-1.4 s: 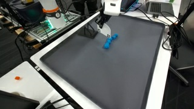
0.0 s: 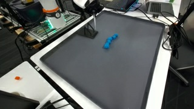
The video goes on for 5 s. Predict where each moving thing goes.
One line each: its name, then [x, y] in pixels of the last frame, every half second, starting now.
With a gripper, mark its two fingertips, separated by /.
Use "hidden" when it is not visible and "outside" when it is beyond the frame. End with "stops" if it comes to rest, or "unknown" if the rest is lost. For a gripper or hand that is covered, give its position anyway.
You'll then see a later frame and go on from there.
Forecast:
white dough scraper: [95, 21] [94, 24] [93, 26] [93, 28] [93, 29] [93, 31] [93, 31] [93, 31] [92, 31] stops
gripper: [94, 17]/[95, 16] [93, 19]/[94, 19] [93, 23]/[94, 23] [94, 24]/[94, 24] [94, 25]/[95, 25] [94, 27]/[95, 27] [95, 27]/[95, 28] [95, 28]/[95, 28] [92, 28]/[96, 28] [87, 27]/[97, 27] [86, 24]/[97, 23]

